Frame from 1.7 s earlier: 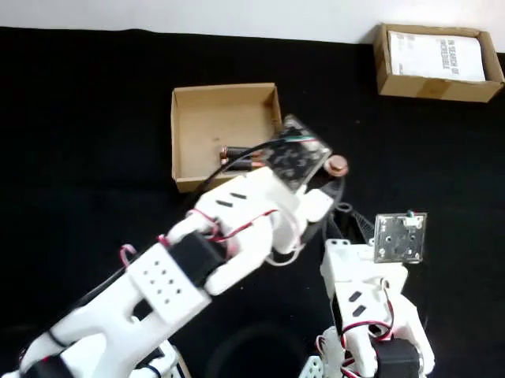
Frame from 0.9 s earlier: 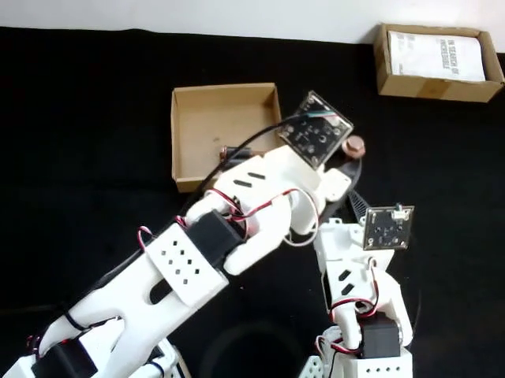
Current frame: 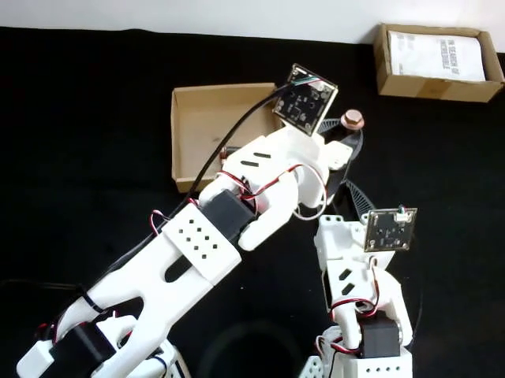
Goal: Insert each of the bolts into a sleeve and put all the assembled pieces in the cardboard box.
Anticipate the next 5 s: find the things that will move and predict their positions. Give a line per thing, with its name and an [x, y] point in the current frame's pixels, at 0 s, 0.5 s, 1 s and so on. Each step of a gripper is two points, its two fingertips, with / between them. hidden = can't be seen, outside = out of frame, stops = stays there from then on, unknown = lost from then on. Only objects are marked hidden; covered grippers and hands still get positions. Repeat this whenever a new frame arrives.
copper bolt: [349, 132] [348, 138] [347, 145] [340, 168] [337, 184] [345, 174] [307, 142] [271, 125] [251, 140] [247, 143] [248, 139]
black sleeve: [339, 187] hidden hidden hidden [337, 185] [345, 173] [307, 142] [279, 120] hidden hidden [242, 136]
left gripper: [342, 122]/[361, 132] [341, 129]/[359, 139] [340, 135]/[358, 145] [332, 162]/[349, 170] [327, 190]/[345, 197] [252, 191]/[261, 197] [161, 191]/[170, 194] [93, 192]/[101, 193] [83, 201]/[90, 202] [89, 212]/[96, 214] [89, 212]/[96, 213]
right gripper: [328, 180]/[346, 181] [329, 181]/[347, 182] [330, 182]/[348, 183] [329, 183]/[348, 184] [326, 183]/[347, 184] [332, 168]/[355, 170] [297, 143]/[316, 139] [262, 131]/[276, 121] [241, 145]/[250, 132] [236, 149]/[246, 133] [221, 185]/[235, 168]

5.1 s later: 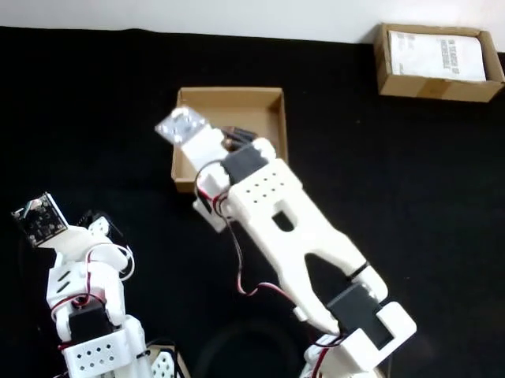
black sleeve: hidden hidden hidden hidden hidden hidden [363, 237] [385, 247] [407, 256] [419, 261] [416, 259]
left gripper: [89, 212]/[96, 213] [88, 212]/[95, 213] [88, 212]/[95, 213] [89, 212]/[96, 213] [104, 214]/[111, 215] [129, 217]/[136, 218] [155, 218]/[163, 218] [185, 210]/[194, 208] [216, 202]/[225, 198] [235, 197]/[248, 192] [238, 198]/[258, 193]
right gripper: [216, 198]/[230, 182] [211, 213]/[224, 199] [209, 201]/[221, 188] [206, 190]/[218, 178] [242, 197]/[254, 188] [303, 216]/[317, 214] [356, 233]/[372, 236] [378, 243]/[393, 245] [400, 252]/[414, 255] [412, 257]/[426, 260] [409, 255]/[423, 258]

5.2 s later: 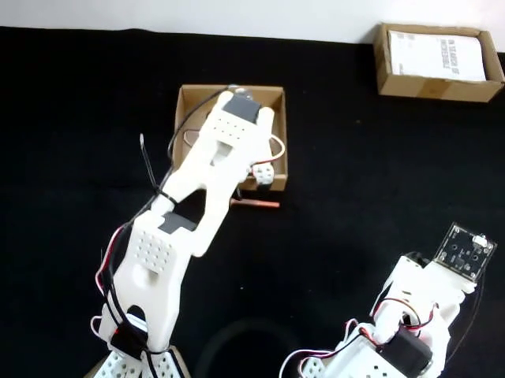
copper bolt: [252, 203] [252, 203] [252, 203] [252, 203] [252, 201] [251, 200] [242, 204] [235, 176] [242, 124] [257, 146] [282, 166]
black sleeve: [415, 258] [415, 258] [414, 258] [410, 257] [401, 252] [388, 247] [384, 235] [375, 215] [341, 215] [319, 215] [318, 210]
left gripper: [239, 198]/[262, 193] [247, 215]/[271, 211] [245, 209]/[264, 204] [245, 207]/[263, 202] [245, 205]/[262, 198] [242, 202]/[253, 194] [232, 199]/[240, 193] [229, 166]/[238, 165] [237, 120]/[249, 124] [250, 149]/[262, 155] [275, 167]/[288, 173]
right gripper: [408, 254]/[422, 258] [408, 254]/[422, 258] [407, 254]/[421, 257] [403, 253]/[418, 255] [394, 249]/[409, 250] [381, 244]/[396, 245] [377, 231]/[393, 232] [367, 207]/[386, 209] [330, 208]/[351, 209] [307, 208]/[328, 207] [306, 203]/[327, 201]

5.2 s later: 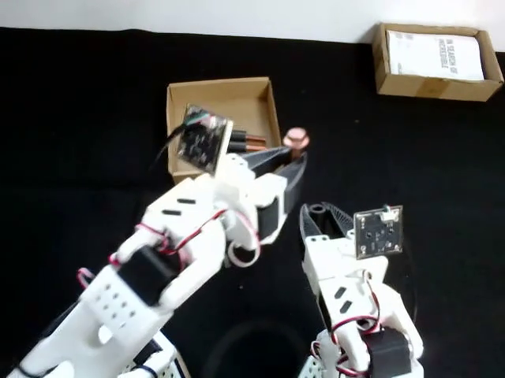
copper bolt: [296, 150] [317, 124] [316, 134] [323, 136] [316, 151] [311, 179] [313, 196] [325, 178] hidden hidden [241, 156]
black sleeve: [317, 213] [314, 200] [315, 196] [317, 196] [317, 196] [314, 197] [314, 198] [325, 178] hidden hidden hidden
left gripper: [290, 149]/[305, 155] [311, 124]/[327, 129] [309, 133]/[324, 139] [316, 135]/[331, 141] [310, 151]/[324, 157] [303, 177]/[319, 185] [305, 199]/[316, 203] [211, 197]/[219, 199] [137, 206]/[145, 207] [94, 225]/[102, 225] [88, 228]/[96, 229]
right gripper: [305, 206]/[325, 204] [302, 195]/[321, 191] [303, 191]/[321, 186] [305, 191]/[324, 187] [305, 191]/[324, 187] [302, 192]/[322, 188] [301, 190]/[324, 188] [312, 165]/[337, 166] [292, 146]/[314, 143] [250, 135]/[264, 124] [234, 154]/[243, 142]

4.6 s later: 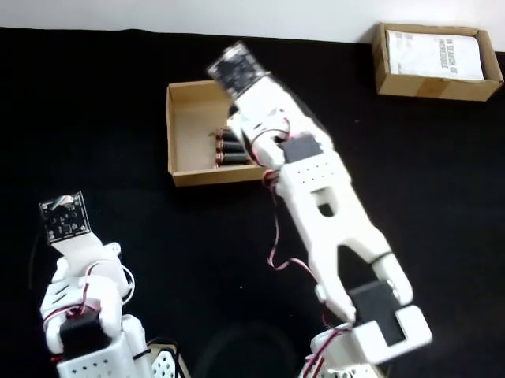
left gripper: [85, 228]/[93, 229] [88, 228]/[96, 229] [88, 228]/[96, 229] [97, 230]/[105, 231] [106, 232]/[114, 232] [114, 233]/[122, 234] [122, 246]/[130, 247] [123, 261]/[131, 262] stops
right gripper: [241, 132]/[254, 120] [233, 160]/[240, 147] [224, 163]/[234, 140] [260, 178]/[270, 162] [295, 193]/[306, 185] [331, 208]/[342, 207] [359, 233]/[367, 232] [348, 266]/[356, 265] [325, 267]/[333, 265] stops

